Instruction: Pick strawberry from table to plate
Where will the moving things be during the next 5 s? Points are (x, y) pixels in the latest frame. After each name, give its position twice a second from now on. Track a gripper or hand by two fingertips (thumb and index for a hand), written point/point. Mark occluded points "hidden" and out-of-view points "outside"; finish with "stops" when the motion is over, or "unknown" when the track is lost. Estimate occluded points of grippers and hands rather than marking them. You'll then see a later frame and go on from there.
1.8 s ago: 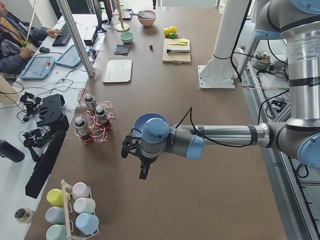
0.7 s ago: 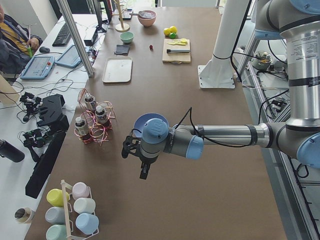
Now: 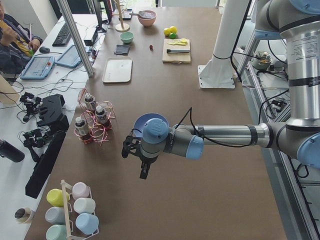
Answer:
blue plate: (151, 128) (151, 128) (151, 128) (151, 128) (151, 128) (151, 128) (151, 128) (151, 128) (151, 125) (147, 103) (145, 82)
human hand on the left: (15, 34)/(18, 37) outside outside outside outside (31, 52)/(34, 53) (30, 50)/(33, 51) (30, 47)/(33, 49) outside outside outside
robot's left gripper: (143, 175)/(147, 157) (147, 176)/(151, 158) (147, 172)/(152, 154) (146, 160)/(149, 144) (142, 153)/(145, 140) (144, 150)/(147, 139) (148, 146)/(150, 137) (149, 147)/(150, 140) (149, 142)/(149, 141) (142, 115)/(142, 115) (146, 92)/(146, 92)

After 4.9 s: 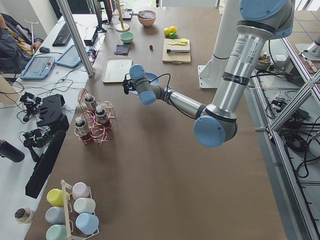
blue plate: (144, 83) (153, 75) (157, 74) (159, 74) stops
human hand on the left: outside outside outside outside (3, 11)/(1, 8) (4, 11)/(1, 8) (4, 11)/(2, 8) (6, 13)/(4, 10) (13, 21)/(14, 20) (16, 24)/(19, 24) (16, 24)/(19, 24)
robot's left gripper: (145, 95)/(145, 94) (155, 86)/(155, 85) (161, 86)/(161, 85) (162, 86)/(162, 85) (159, 87)/(158, 80) (154, 91)/(152, 81) (153, 103)/(153, 93) (152, 112)/(153, 101) (153, 121)/(154, 109) stops
robot's right gripper: (157, 9)/(157, 5) (157, 10)/(157, 6) (157, 10)/(157, 6) (157, 10)/(157, 6) (156, 11)/(156, 8) (153, 19)/(153, 16) (151, 34)/(151, 30) (150, 45)/(150, 40) (150, 49)/(150, 44) stops

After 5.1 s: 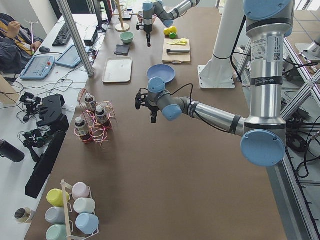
red strawberry: (149, 46) (155, 52) (161, 61) (165, 69) (164, 72) stops
human hand on the left: (16, 24)/(19, 23) (8, 13)/(7, 10) (7, 13)/(5, 10) (9, 18)/(7, 15) (21, 34)/(22, 34) (30, 48)/(34, 51) (31, 53)/(34, 56) stops
robot's left gripper: (153, 122)/(154, 110) (153, 125)/(154, 114) (150, 132)/(151, 120) (151, 136)/(152, 123) (151, 137)/(152, 124) (151, 137)/(152, 124) (151, 140)/(152, 126) (152, 153)/(154, 138) (152, 158)/(155, 142) (152, 159)/(155, 142) (154, 163)/(157, 146)
robot's right gripper: (148, 47)/(148, 46) (153, 53)/(153, 51) (163, 63)/(164, 62) (164, 72)/(164, 70) (162, 75)/(162, 74) (161, 76)/(161, 72) (156, 64)/(157, 58) (150, 38)/(149, 33) (152, 19)/(150, 15) (156, 7)/(154, 3) (157, 5)/(155, 1)

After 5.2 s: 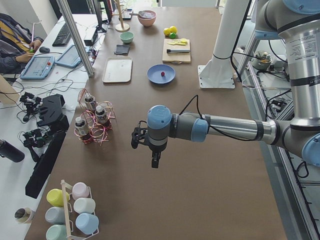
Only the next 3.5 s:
human hand on the right: (31, 43)/(30, 47) (31, 43)/(29, 47) (30, 42)/(28, 46) (34, 38)/(37, 40) (40, 35)/(47, 34) (50, 34)/(57, 30) (54, 33)/(61, 28) (54, 33)/(61, 28)
robot's left gripper: (156, 166)/(159, 149) (158, 171)/(162, 154) (158, 172)/(162, 155) (158, 173)/(161, 156) (158, 174)/(161, 156) (159, 175)/(162, 157) (159, 176)/(162, 158) (157, 177)/(160, 159)

